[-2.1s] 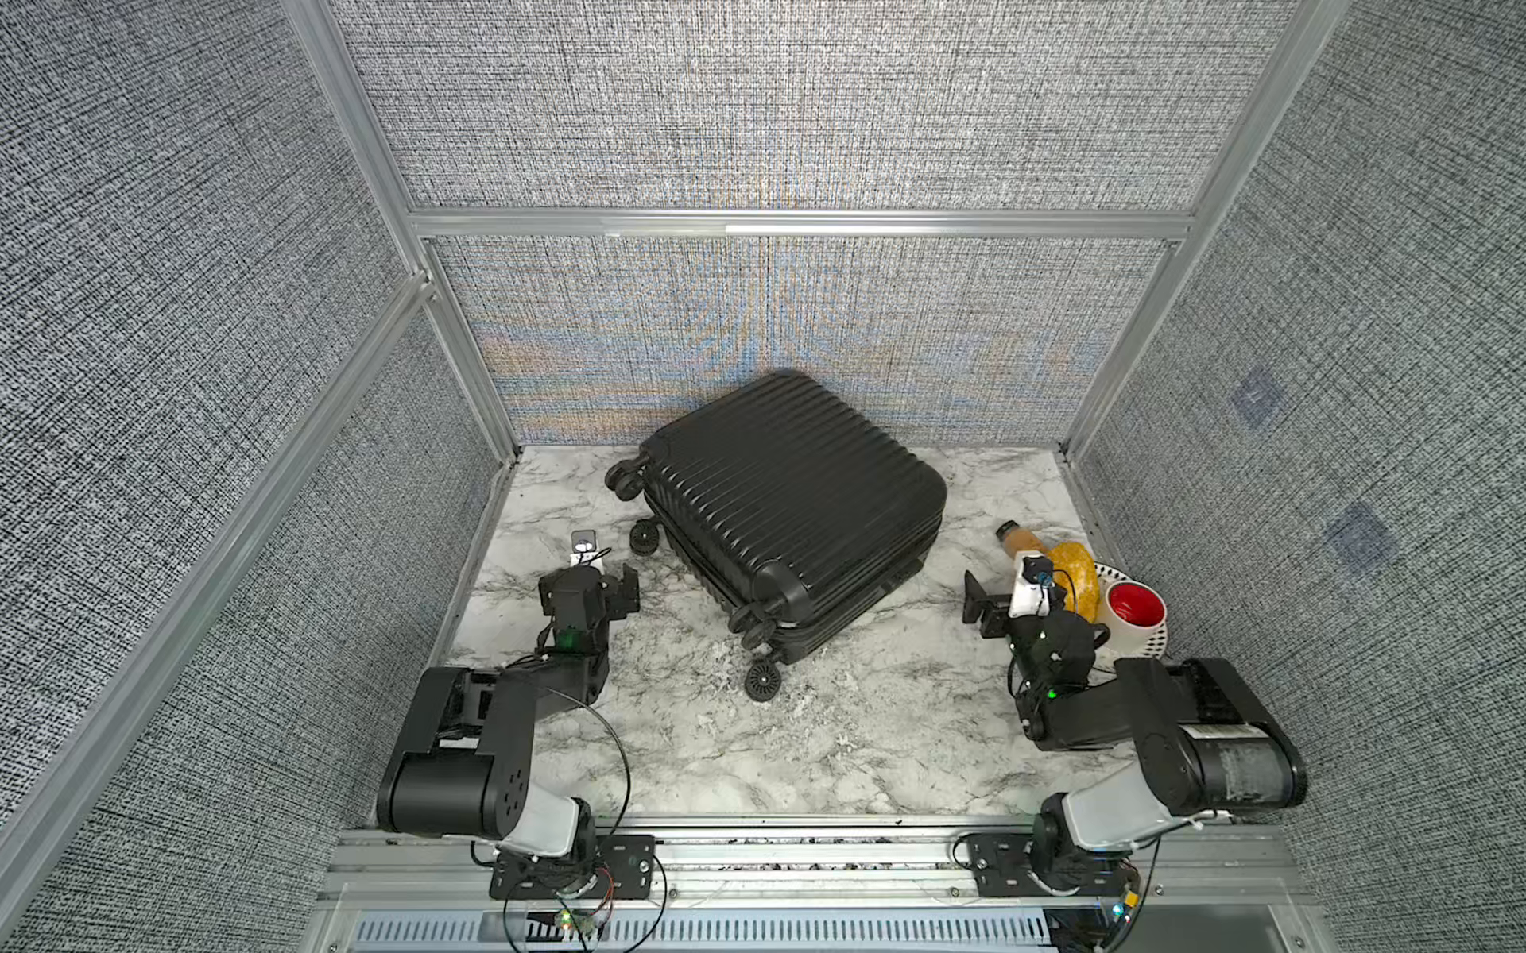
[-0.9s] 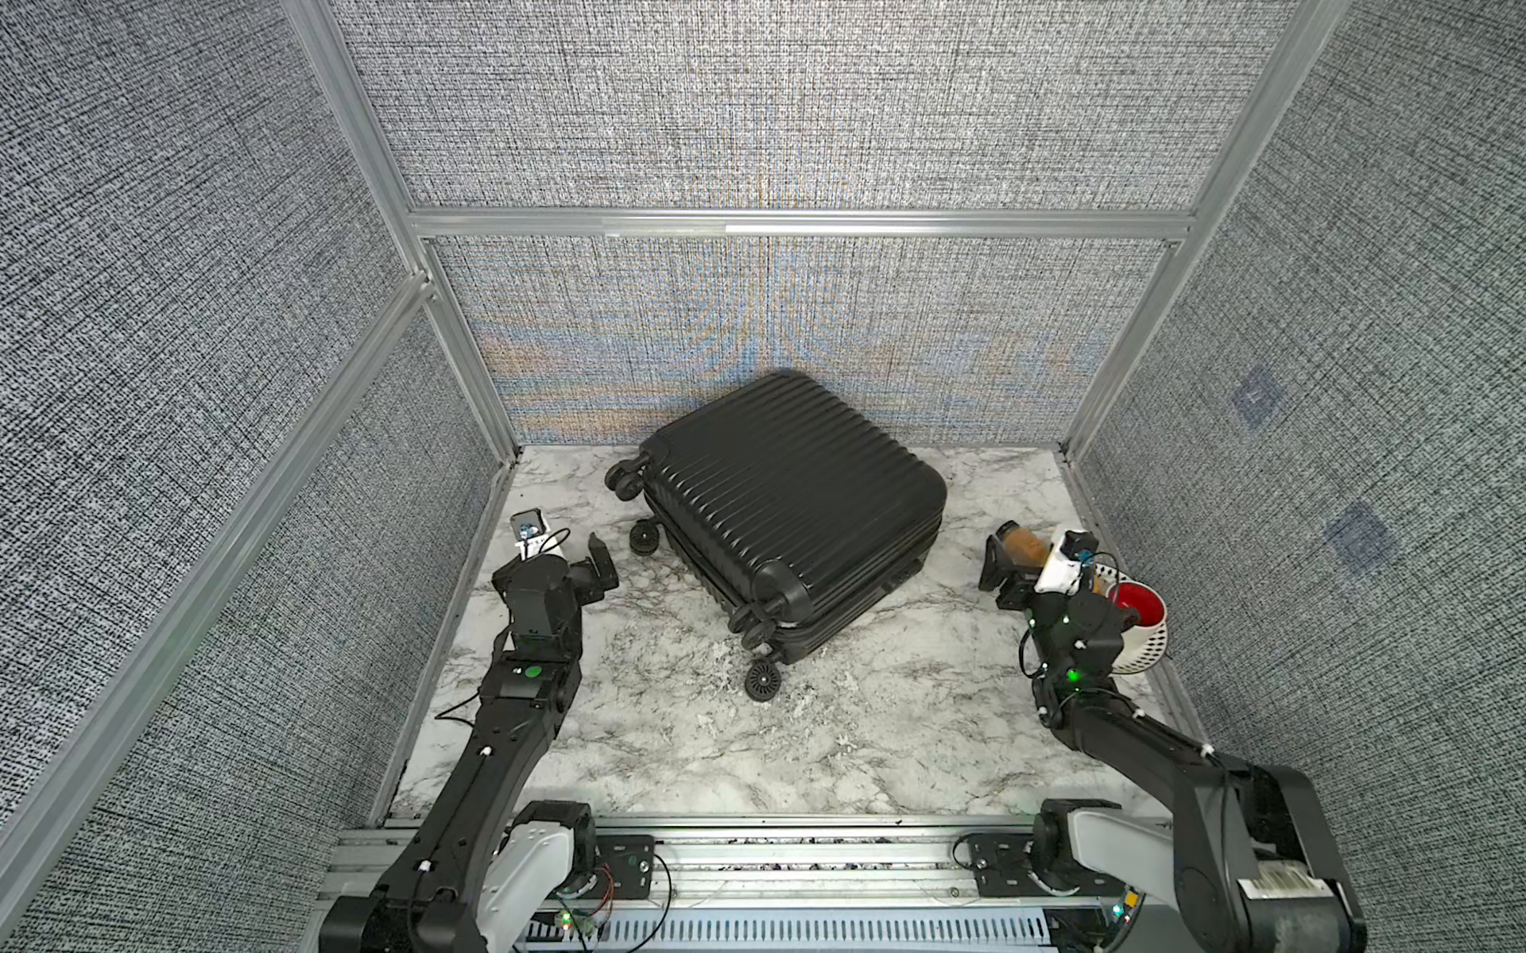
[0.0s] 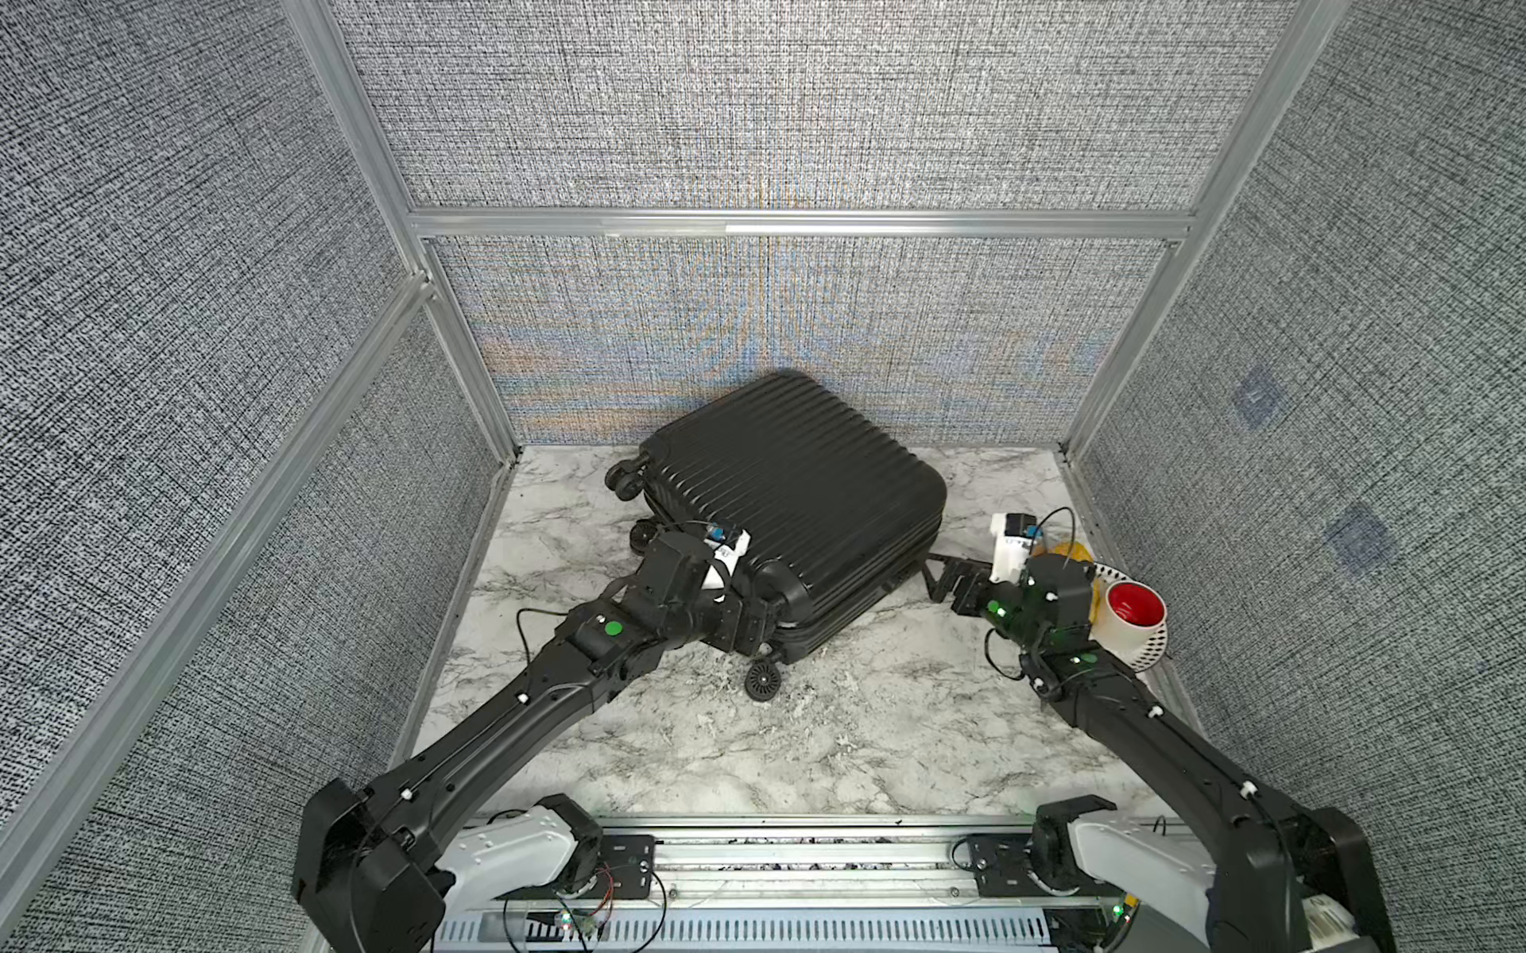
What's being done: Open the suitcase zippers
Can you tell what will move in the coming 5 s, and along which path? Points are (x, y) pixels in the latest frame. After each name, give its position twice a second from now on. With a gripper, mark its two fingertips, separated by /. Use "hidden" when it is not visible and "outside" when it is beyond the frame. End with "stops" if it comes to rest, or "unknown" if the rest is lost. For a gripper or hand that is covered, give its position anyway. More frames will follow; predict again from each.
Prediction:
black hard-shell suitcase: (785, 510) (787, 512) (794, 507) (813, 479) (813, 479) (813, 479) (813, 479) (813, 479) (778, 488) (706, 496) (694, 495)
robot's left gripper: (722, 592)/(775, 613) (757, 624)/(788, 645) (805, 621)/(827, 635) (871, 567)/(897, 575) (739, 513)/(802, 532) (618, 495)/(677, 507) (641, 494)/(686, 508) (666, 500)/(689, 508) (644, 535)/(669, 536) (595, 602)/(620, 589) (599, 607)/(624, 595)
robot's right gripper: (921, 555)/(965, 563) (901, 575)/(946, 575) (920, 588)/(961, 595) (936, 586)/(980, 597) (929, 593)/(973, 600) (887, 585)/(928, 570) (890, 593)/(932, 577) (892, 597)/(935, 581) (911, 594)/(959, 584) (897, 622)/(924, 613) (855, 604)/(866, 597)

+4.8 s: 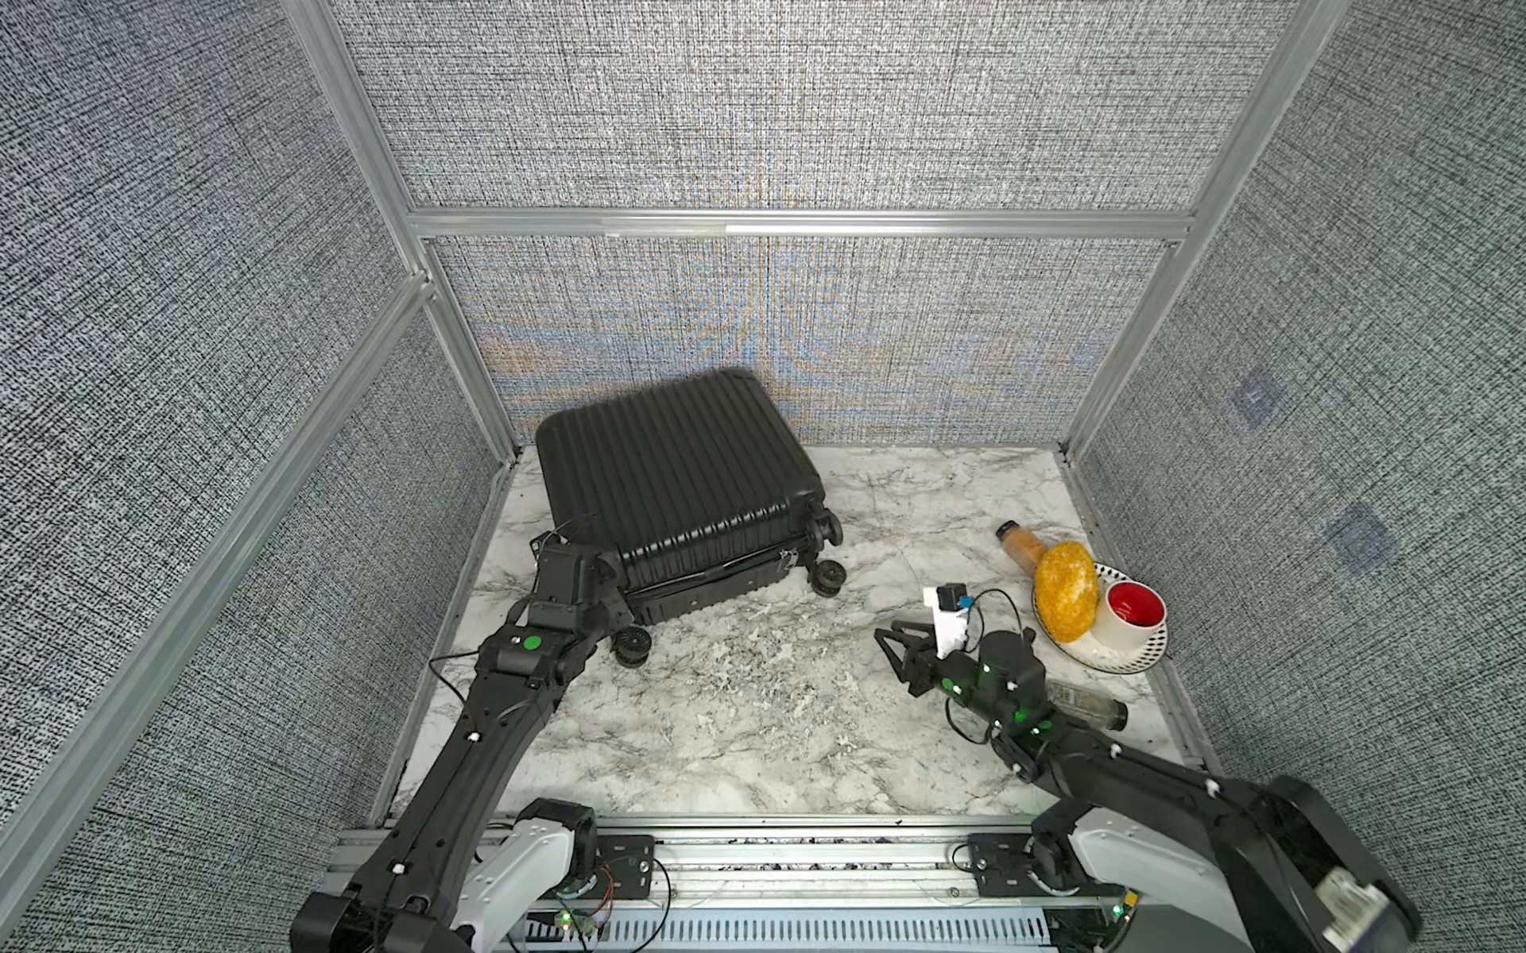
black hard-shell suitcase: (682, 496) (708, 494) (731, 495) stops
robot's left gripper: (595, 607)/(619, 593) (611, 602)/(636, 591) (628, 591)/(653, 584) (628, 591)/(653, 584) (629, 592)/(654, 584) (629, 592)/(654, 585) (629, 592)/(654, 585) (630, 592)/(655, 584) (627, 592)/(652, 585) (621, 592)/(648, 586) (612, 581)/(640, 578)
robot's right gripper: (875, 632)/(891, 625) (858, 600)/(866, 595) (850, 576)/(856, 573) (847, 584)/(851, 580) (835, 585)/(839, 581) (828, 582)/(833, 577) (825, 580)/(829, 577) (826, 578)/(826, 577) (844, 574)/(845, 574) (868, 562)/(869, 562) (874, 563)/(876, 563)

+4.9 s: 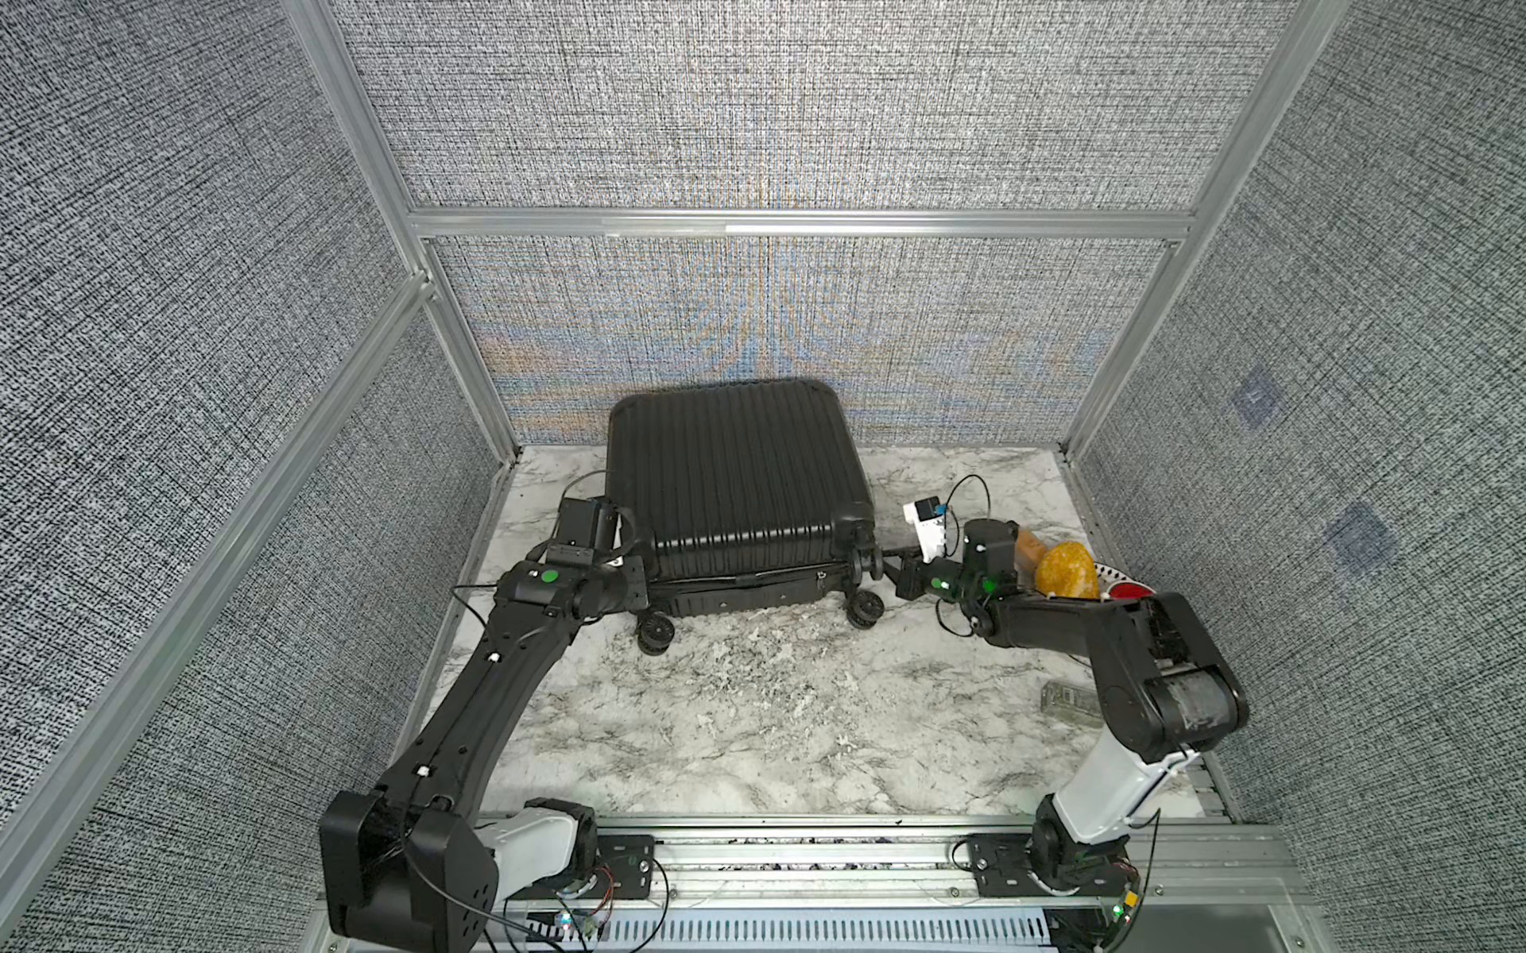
black hard-shell suitcase: (737, 498) (752, 513) (758, 519) (758, 520) (758, 522) (756, 523) (754, 525) (764, 519) (778, 509) (778, 518) (775, 525)
robot's left gripper: (616, 585)/(643, 581) (577, 552)/(644, 543) (765, 618)/(824, 643) (825, 630)/(866, 644) (819, 635)/(863, 649) (827, 640)/(852, 647) (795, 650)/(821, 662) (727, 653)/(753, 665) (658, 640)/(659, 640) (626, 625)/(681, 620) (621, 636)/(663, 617)
robot's right gripper: (874, 555)/(875, 555) (866, 622)/(867, 622) (860, 637)/(861, 637) (861, 636)/(863, 636) (863, 637)/(865, 636) (866, 636)/(867, 635) (875, 615)/(876, 614) (889, 580)/(890, 580) (911, 571)/(912, 571) (888, 607)/(890, 607) (859, 638)/(860, 637)

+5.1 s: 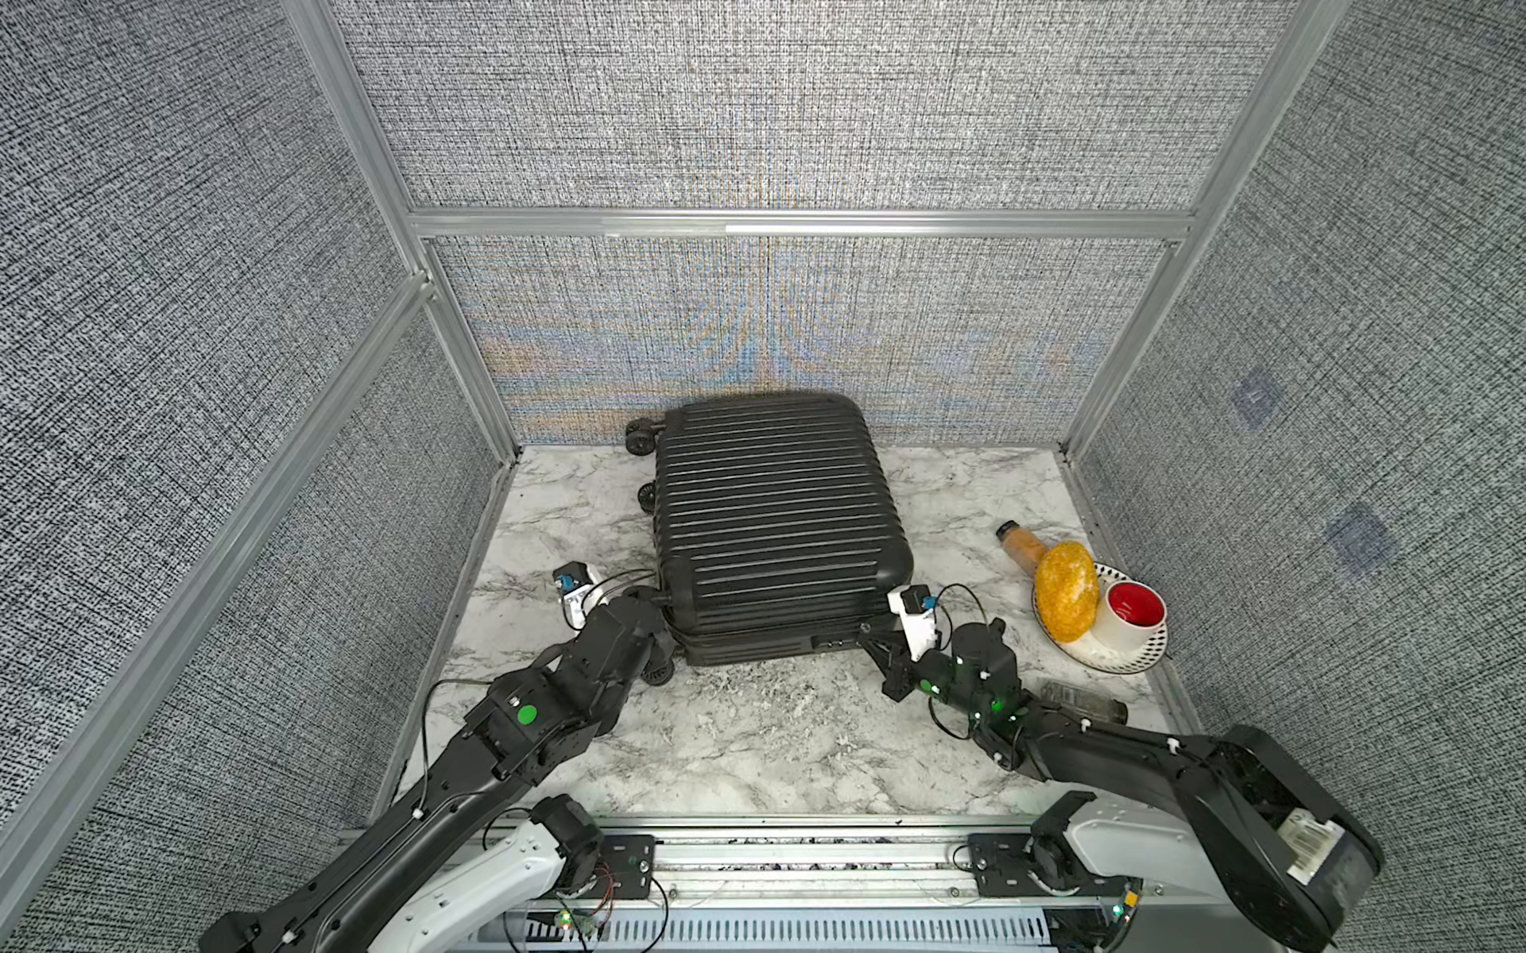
robot's left gripper: (615, 632)/(658, 611) (614, 641)/(674, 636) (608, 624)/(663, 625) (621, 617)/(657, 619) (616, 618)/(649, 618) (612, 617)/(646, 617) (687, 546)/(734, 556) (855, 504)/(878, 513) (918, 537)/(931, 544) (906, 557)/(917, 563) (907, 558)/(916, 563)
robot's right gripper: (858, 638)/(859, 637) (856, 638)/(858, 637) (857, 641)/(859, 640) (858, 643)/(860, 642) (882, 635)/(883, 635) (910, 621)/(912, 621) (889, 624)/(891, 624) (852, 655)/(853, 654) (851, 656)/(853, 655) (869, 650)/(871, 649) (885, 641)/(886, 641)

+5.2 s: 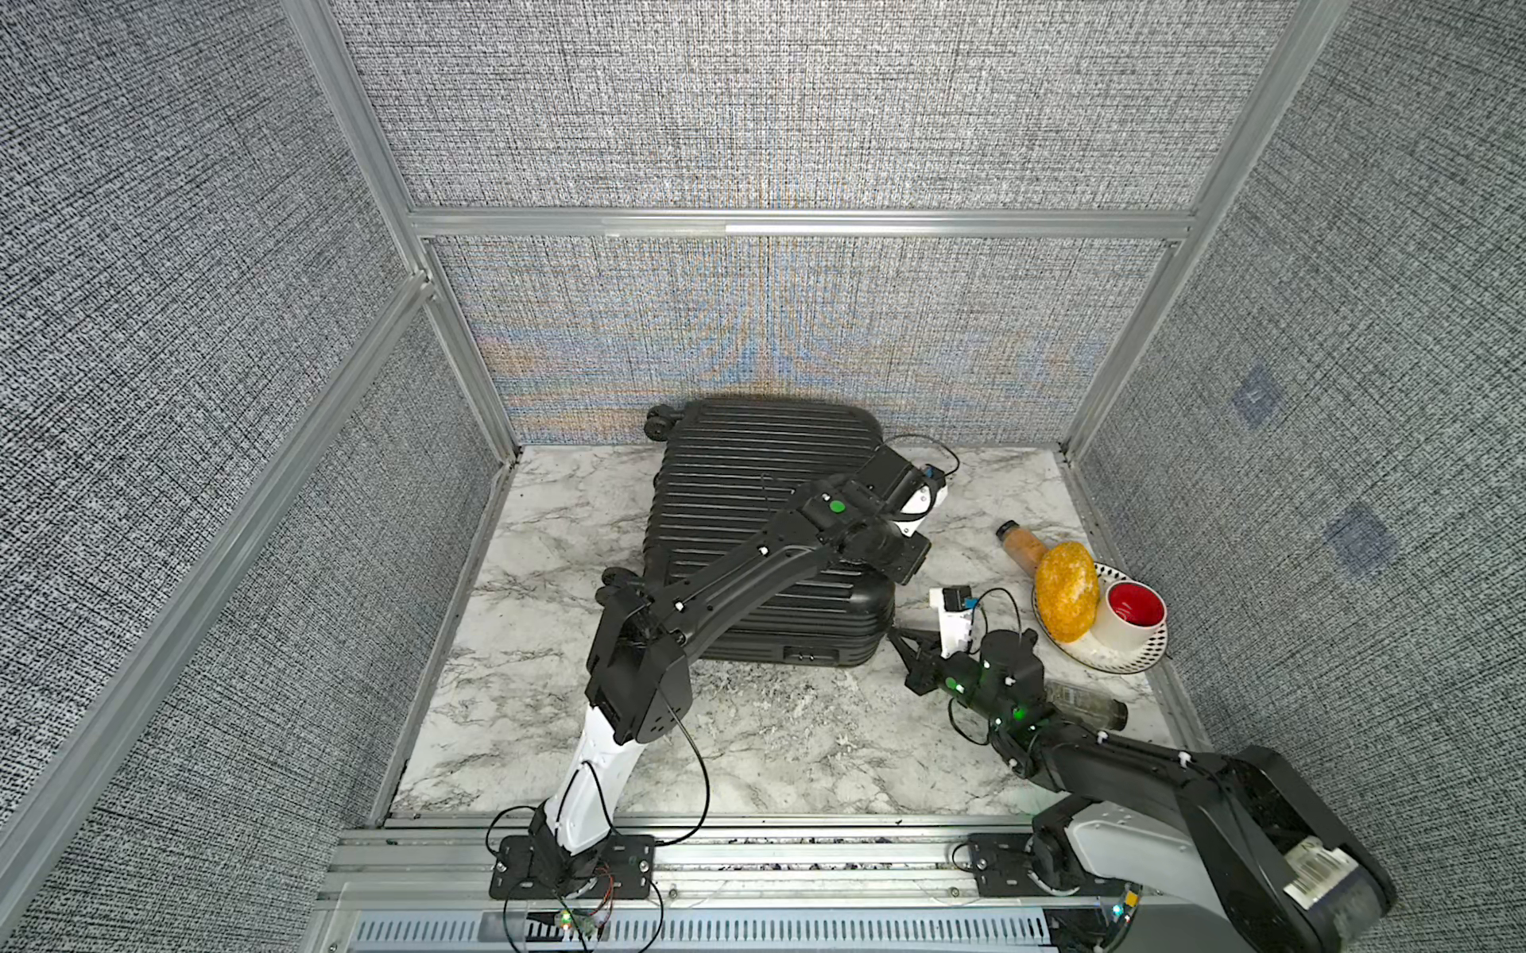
robot's left gripper: (908, 557)/(917, 562) (905, 554)/(913, 560) (800, 591)/(823, 601) (690, 662)/(708, 662) (633, 627)/(651, 622) (645, 635)/(662, 630) (661, 664)/(681, 651) (546, 626)/(576, 576) (573, 590)/(591, 535) (594, 586)/(606, 544) (597, 577)/(608, 542)
robot's right gripper: (891, 631)/(893, 631) (889, 612)/(890, 612) (888, 615)/(889, 615) (877, 624)/(878, 624) (842, 670)/(843, 669) (848, 642)/(849, 641) stops

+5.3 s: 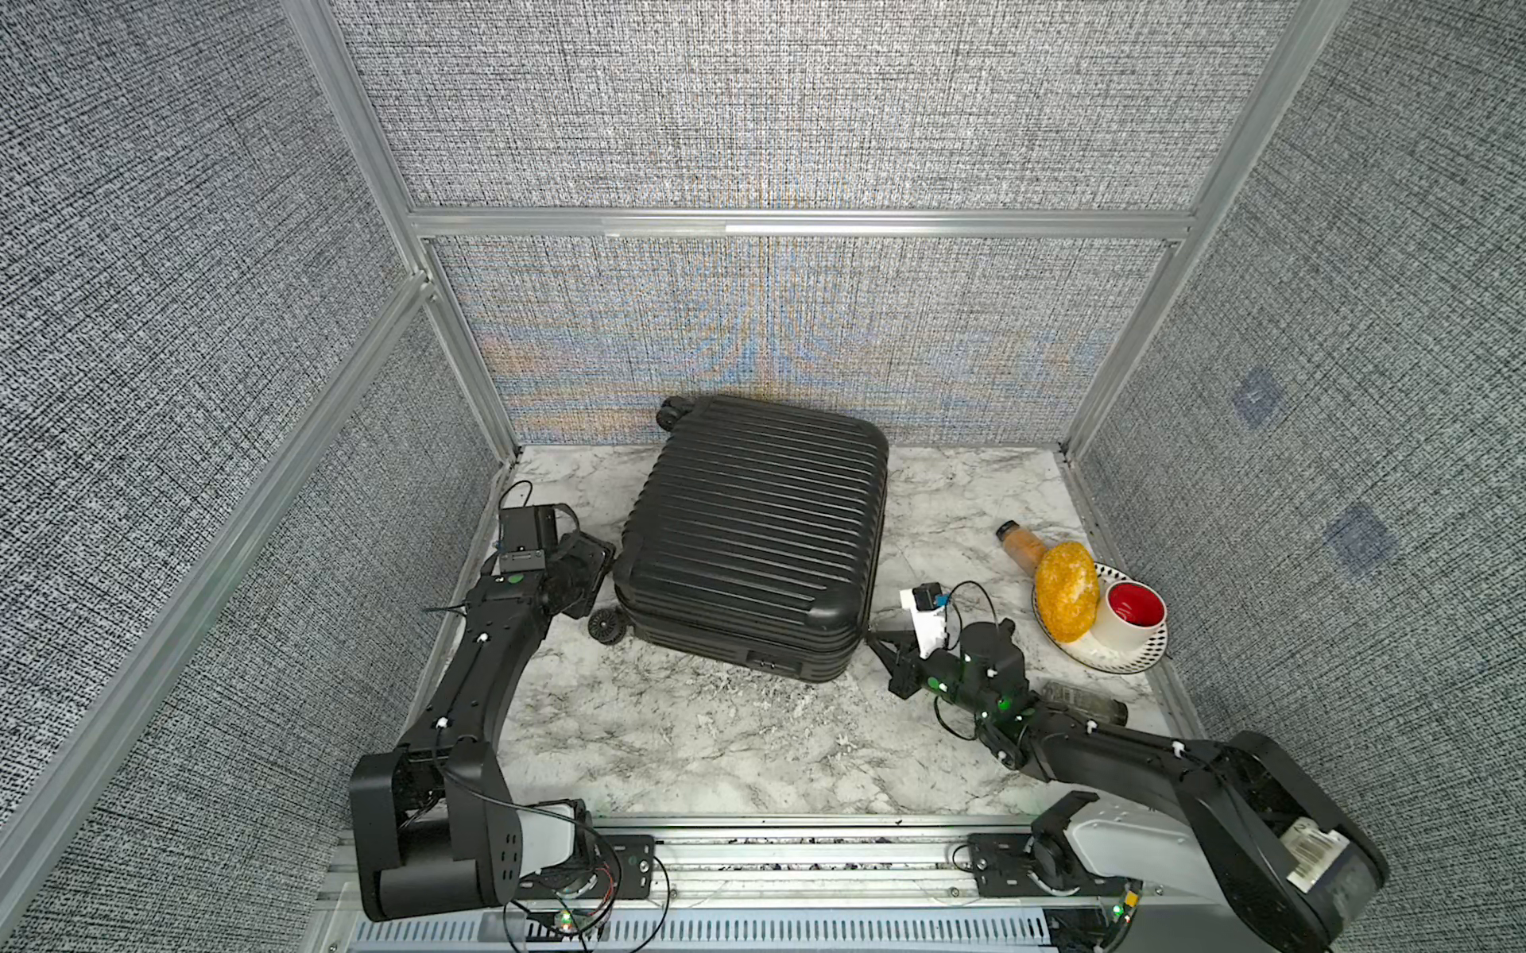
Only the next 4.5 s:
black hard-shell suitcase: (754, 536) (747, 518) (737, 507) (748, 521) (759, 536) (765, 543) stops
robot's left gripper: (596, 582)/(610, 548) (602, 579)/(619, 547) (598, 580)/(617, 549) (588, 574)/(608, 545) (591, 525)/(613, 501) (572, 534)/(624, 503) (773, 487)/(828, 514) (847, 452)/(892, 472) (867, 468)/(904, 490) (878, 481)/(912, 506)
robot's right gripper: (868, 635)/(869, 634) (876, 583)/(877, 582) (862, 537)/(863, 537) (866, 557)/(867, 556) (851, 642)/(852, 641) (848, 646)/(849, 645) (851, 649)/(852, 648) (847, 651)/(848, 650) (863, 644)/(865, 643) (891, 602)/(892, 602)

